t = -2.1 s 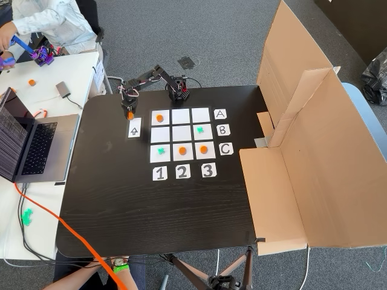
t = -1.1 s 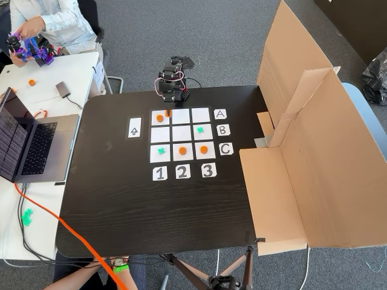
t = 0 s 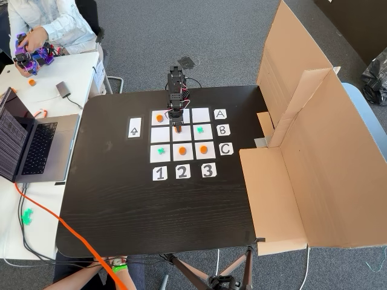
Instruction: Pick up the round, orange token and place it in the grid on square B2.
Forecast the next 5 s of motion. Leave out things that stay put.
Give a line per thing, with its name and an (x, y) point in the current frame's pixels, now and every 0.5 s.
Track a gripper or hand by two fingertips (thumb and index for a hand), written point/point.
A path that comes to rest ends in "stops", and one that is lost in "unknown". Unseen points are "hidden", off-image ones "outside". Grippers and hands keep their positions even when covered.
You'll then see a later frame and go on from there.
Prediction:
black robot gripper: (178, 132)/(178, 127) (179, 133)/(179, 128) (180, 135)/(180, 127) (158, 110)/(160, 105) (138, 82)/(141, 82) (138, 79)/(139, 80) (140, 82)/(141, 83) stops
operator's left hand: (31, 71)/(19, 66) (32, 71)/(19, 66) (29, 67)/(17, 63) (21, 58)/(11, 59) (19, 54)/(10, 57) (24, 58)/(15, 59) outside outside outside outside outside
operator's right hand: (29, 48)/(19, 47) (30, 49)/(20, 47) (28, 44)/(18, 41) (31, 39)/(22, 37) (35, 40)/(27, 40) (37, 46)/(29, 47) (51, 40)/(45, 40) (65, 38)/(61, 39) (73, 44)/(71, 47) (80, 49)/(79, 53) (80, 49)/(79, 53)

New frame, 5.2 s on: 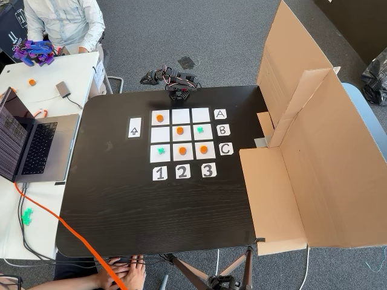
observer's left hand: (119, 259)/(129, 264) (70, 281)/(79, 286) (34, 276)/(45, 277) (48, 282)/(60, 284) (67, 280)/(79, 286) (104, 270)/(115, 276) (118, 264)/(130, 269) stops

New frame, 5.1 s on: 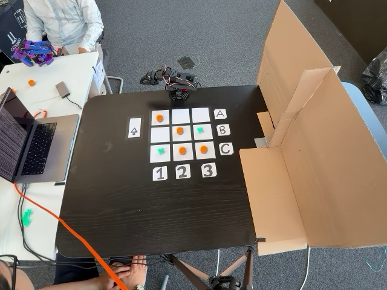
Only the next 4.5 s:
operator's left hand: outside outside outside outside outside outside outside outside (20, 39)/(22, 48) (29, 14)/(25, 25)
operator's right hand: (80, 48)/(79, 53) (80, 48)/(79, 53) (80, 48)/(79, 53) (80, 48)/(79, 53) (80, 48)/(79, 53) (76, 46)/(74, 52) (53, 39)/(49, 52) (47, 41)/(42, 54) (47, 44)/(42, 56) (49, 45)/(43, 57)

